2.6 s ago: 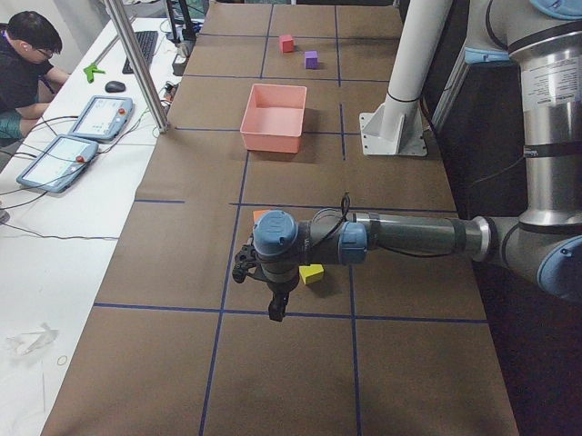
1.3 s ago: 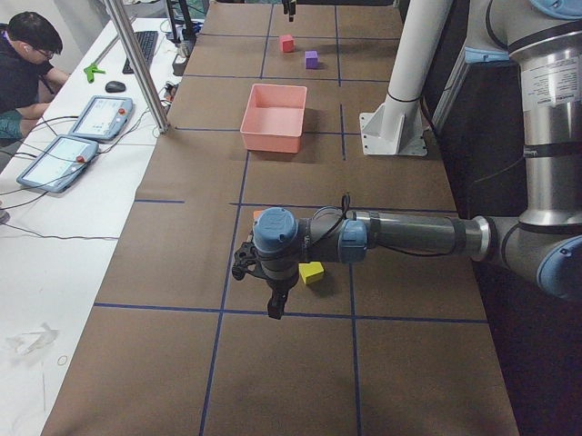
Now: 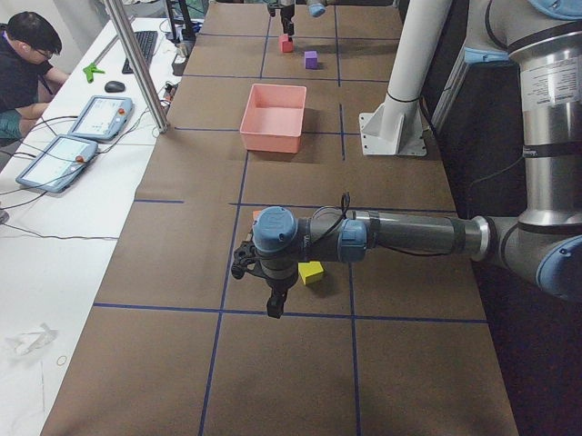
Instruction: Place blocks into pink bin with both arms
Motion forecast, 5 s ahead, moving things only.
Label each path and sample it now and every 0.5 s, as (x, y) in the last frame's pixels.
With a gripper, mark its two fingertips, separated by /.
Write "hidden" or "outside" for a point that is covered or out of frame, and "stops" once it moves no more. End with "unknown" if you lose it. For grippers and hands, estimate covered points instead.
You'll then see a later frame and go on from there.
red block: (286, 44) (281, 44) (276, 45) (274, 57) (272, 74) (273, 89) (279, 101) (285, 113) stops
robot's left gripper: (280, 311)/(290, 280) (280, 311)/(290, 280) (279, 311)/(289, 279) (278, 310)/(289, 279) (277, 309)/(287, 278) (276, 309)/(287, 277) (271, 305)/(282, 274) (244, 287)/(260, 258) (246, 261)/(258, 235) (257, 243)/(259, 218) (262, 230)/(260, 207)
robot's right gripper: (291, 47)/(286, 39) (289, 49)/(286, 43) (283, 50)/(280, 45) (269, 55)/(268, 51) (267, 71)/(269, 65) (273, 101)/(277, 95) (284, 111)/(288, 102) (285, 98)/(289, 87) (268, 74)/(270, 63) (259, 43)/(257, 33) (264, 18)/(258, 9)

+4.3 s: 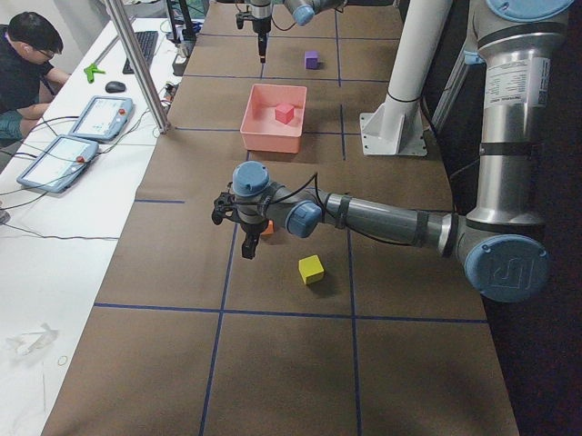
orange block: (263, 223) (263, 223) (263, 223) (263, 222) (258, 201) (254, 180) (255, 153) (265, 116) (267, 118) (267, 129) (267, 129)
robot's left gripper: (254, 249)/(260, 223) (260, 235)/(259, 212) (265, 227)/(264, 205) (267, 231)/(267, 210) (269, 232)/(268, 215) (263, 211)/(263, 198) (256, 157)/(257, 145) (267, 119)/(269, 109) (277, 115)/(279, 102) stops
robot's right gripper: (261, 56)/(261, 45) (261, 26)/(256, 16) (268, 13)/(261, 5) (269, 13)/(263, 5) (270, 13)/(263, 5) (273, 14)/(267, 5) (282, 14)/(276, 6) (285, 15)/(279, 7) (289, 19)/(285, 12) (298, 38)/(296, 30) (306, 56)/(304, 47)

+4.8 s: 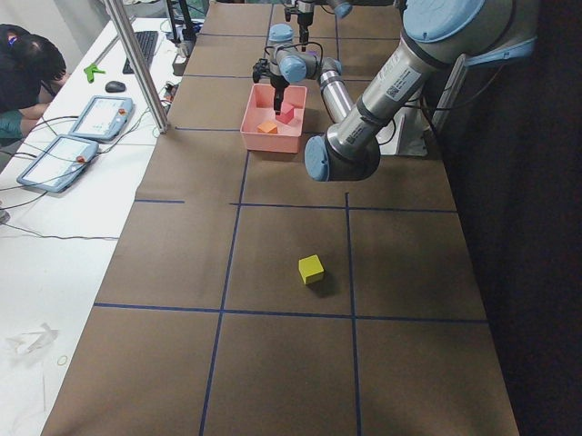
purple block: (311, 60) (311, 60) (311, 60) (311, 60) (307, 62) (297, 66) (286, 71) (279, 82) (268, 103) stops
robot's left gripper: (277, 115)/(281, 100) (277, 117)/(281, 102) (277, 118)/(281, 104) (275, 124)/(278, 110) (257, 144)/(265, 129) (248, 178)/(262, 162) (264, 199)/(279, 181) (274, 211)/(290, 193) (277, 215)/(293, 196) (282, 232)/(300, 213) (285, 251)/(305, 233)
robot's right gripper: (304, 51)/(302, 43) (310, 59)/(308, 49) (314, 62)/(311, 54) (315, 63)/(313, 57) (309, 59)/(308, 53) (296, 60)/(297, 54) (284, 75)/(289, 68) (272, 98)/(278, 90) (266, 97)/(274, 86) (265, 83)/(270, 71) (269, 68)/(272, 57)

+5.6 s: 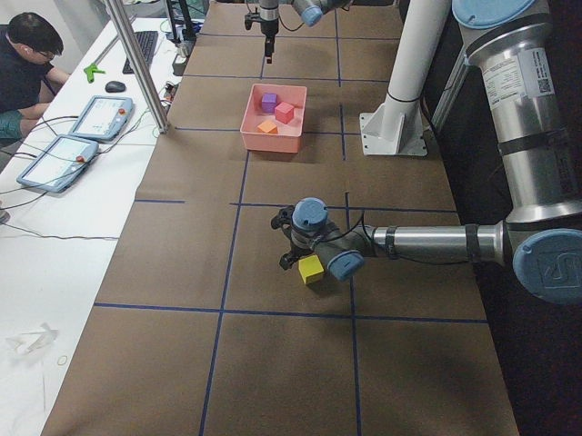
yellow block: (311, 270) (311, 270) (311, 270) (311, 269) (311, 265) (310, 262) (305, 242) (293, 193) (280, 145) (276, 118) (284, 124)
robot's left gripper: (291, 265)/(312, 248) (294, 267)/(316, 251) (296, 269)/(318, 254) (300, 276)/(322, 260) (304, 278)/(325, 262) (308, 272)/(322, 262) (285, 246)/(297, 235) (249, 193)/(260, 181) (257, 146)/(262, 134) (280, 116)/(282, 106) (287, 106)/(288, 92)
robot's right gripper: (270, 65)/(273, 54) (271, 65)/(273, 54) (271, 65)/(273, 54) (271, 65)/(273, 54) (272, 65)/(274, 55) (272, 66)/(274, 55) (272, 64)/(273, 54) (272, 60)/(271, 49) (274, 40)/(270, 31) (281, 17)/(275, 9) (285, 11)/(278, 3)

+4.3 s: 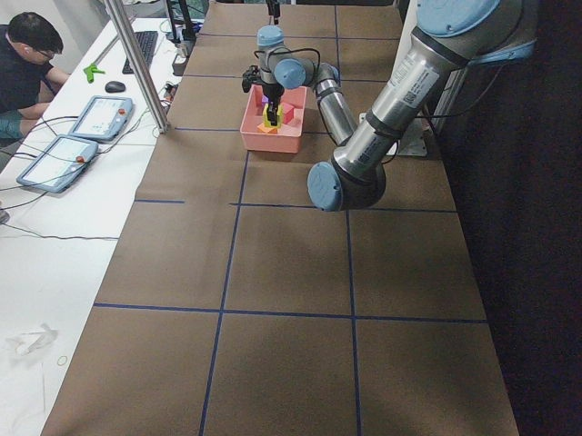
yellow block: (273, 115) (281, 121) (289, 127) stops
robot's left gripper: (274, 126)/(276, 115) (286, 107)/(287, 96) (286, 107)/(288, 93) (266, 132)/(273, 117) (233, 179)/(246, 162) (227, 254)/(244, 231) (258, 308)/(271, 277) (281, 332)/(291, 298) stops
robot's right gripper: (277, 25)/(272, 17) (284, 12)/(278, 4) (287, 10)/(280, 2) (297, 1)/outside outside stops

